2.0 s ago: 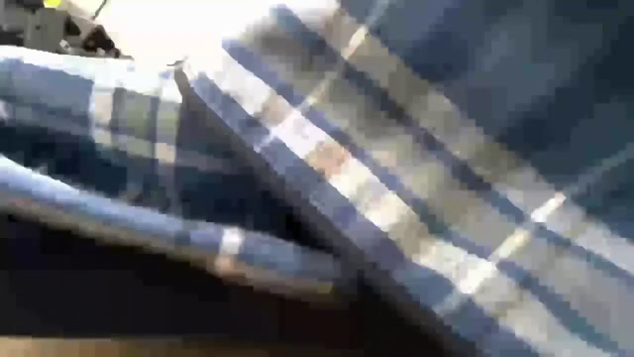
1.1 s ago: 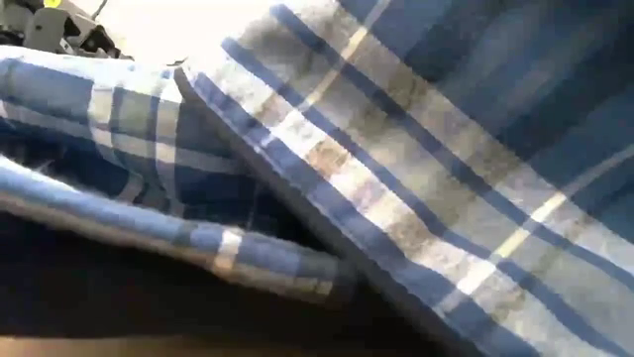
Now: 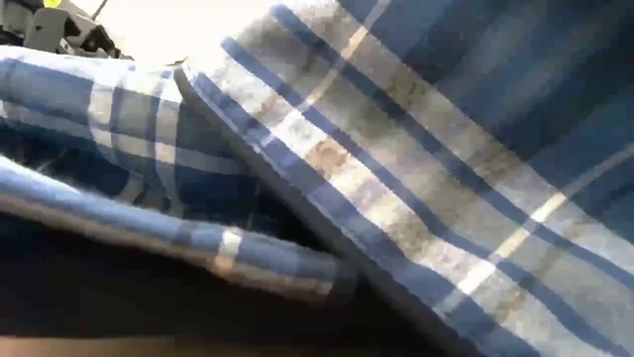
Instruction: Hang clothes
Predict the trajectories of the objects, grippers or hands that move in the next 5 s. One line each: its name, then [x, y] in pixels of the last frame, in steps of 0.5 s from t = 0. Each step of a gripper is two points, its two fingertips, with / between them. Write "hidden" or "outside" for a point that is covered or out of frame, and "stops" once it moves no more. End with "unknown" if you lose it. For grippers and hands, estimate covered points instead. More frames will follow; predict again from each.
robot's left gripper: [169, 98]/[169, 98] [169, 98]/[169, 98] [172, 93]/[172, 92] [170, 43]/[170, 42] [206, 39]/[207, 39] [234, 26]/[234, 26] [252, 45]/[252, 45] [262, 58]/[268, 59] [272, 67]/[277, 70] stops
robot's right gripper: [479, 124]/[479, 125] [479, 124]/[479, 125] [479, 124]/[479, 125] [479, 124]/[479, 124] [476, 128]/[476, 128] [476, 74]/[476, 74] [498, 20]/[498, 21] [484, 50]/[484, 50] [482, 54]/[482, 54] [479, 60]/[479, 60] [486, 49]/[486, 49]

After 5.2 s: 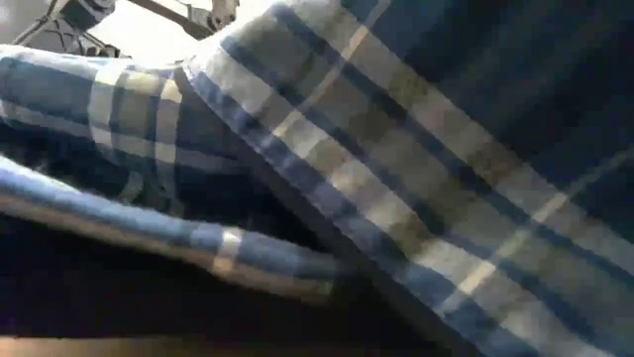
robot's left gripper: [272, 56]/[278, 58] [260, 27]/[266, 27] [247, 25]/[253, 23] stops
robot's right gripper: [489, 15]/[489, 15] outside [398, 54]/[402, 57] [394, 70]/[402, 73] [386, 76]/[392, 79] [383, 71]/[386, 74] [380, 74]/[385, 78] [373, 69]/[377, 73] [375, 74]/[376, 75] [391, 52]/[391, 52] [394, 33]/[395, 34]

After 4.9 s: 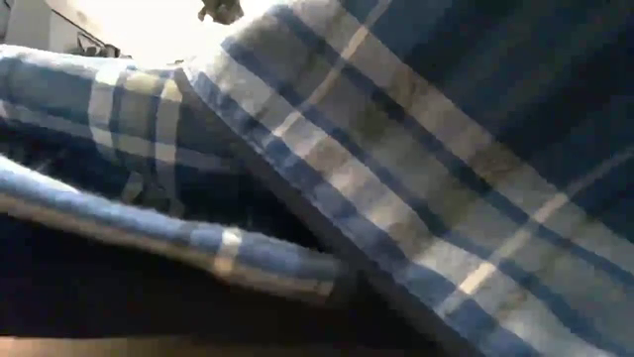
robot's left gripper: [247, 29]/[252, 27] outside outside outside outside outside [245, 16]/[250, 13] stops
robot's right gripper: [396, 36]/[397, 36] [369, 57]/[369, 58] [342, 100]/[343, 105] [347, 103]/[349, 113] [368, 64]/[370, 80] [397, 25]/[400, 34] [398, 64]/[403, 70] [392, 73]/[397, 78] [389, 74]/[393, 79] [390, 76]/[392, 78] [395, 69]/[396, 69]

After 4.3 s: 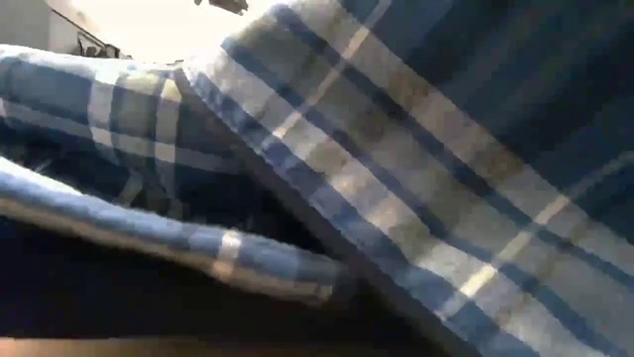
robot's left gripper: [245, 15]/[250, 12] [245, 15]/[250, 12] [245, 15]/[250, 12] [245, 15]/[250, 12] [249, 12]/[254, 9] [249, 8]/[254, 5] [248, 6]/[253, 3] outside outside outside [244, 7]/[250, 3]
robot's right gripper: [388, 72]/[391, 75] [393, 77]/[394, 78] [401, 51]/[402, 52] [410, 33]/[411, 35] [412, 6]/[413, 8] [408, 13]/[408, 15] [391, 3]/[392, 6] [347, 43]/[347, 46] [341, 90]/[345, 103] [381, 53]/[382, 82] [405, 4]/[405, 23]

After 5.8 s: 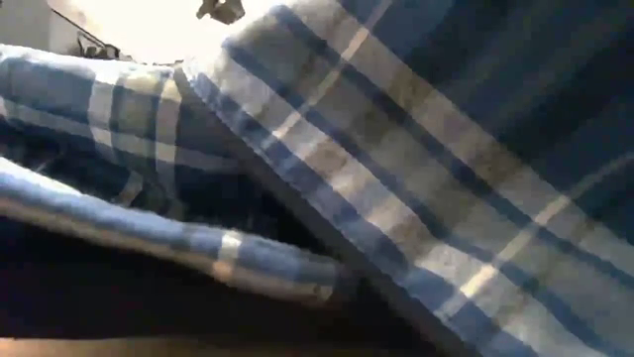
robot's left gripper: [245, 32]/[251, 28] [245, 32]/[250, 28] [245, 32]/[250, 28] [246, 32]/[251, 28] [245, 32]/[250, 29] [244, 33]/[250, 29] [245, 33]/[250, 29] [238, 11]/[243, 8] outside [215, 12]/[222, 9] [194, 21]/[202, 20]
robot's right gripper: [397, 75]/[404, 81] [398, 60]/[404, 67] [392, 71]/[399, 78] [383, 77]/[389, 84] [378, 71]/[383, 76] [381, 72]/[382, 73] [385, 44]/[386, 45] [391, 9]/[391, 10] [366, 10]/[365, 12] [322, 60]/[321, 63] [266, 60]/[265, 76]

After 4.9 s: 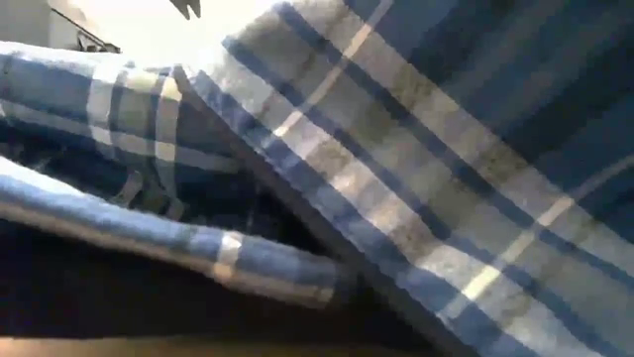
blue plaid shirt: [352, 179] [339, 184] [339, 184] [339, 184] [338, 184] [336, 186] [334, 190] [332, 195] stops
robot's left gripper: [194, 21]/[202, 20] [199, 20]/[205, 18] [236, 48]/[242, 44] [305, 132]/[311, 124] [311, 204]/[316, 199] [283, 222]/[288, 219] [240, 218]/[245, 216] [227, 191]/[231, 189] [231, 212]/[238, 211] [193, 208]/[198, 210] [234, 151]/[241, 151]
robot's right gripper: [279, 58]/[278, 69] [288, 22]/[283, 56] outside/[346, 17] [375, 88]/[377, 110] [373, 154]/[383, 174] [398, 199]/[410, 214] [470, 244]/[481, 255] [497, 243]/[506, 253] [480, 238]/[491, 249] [481, 239]/[491, 250] [450, 214]/[461, 227]

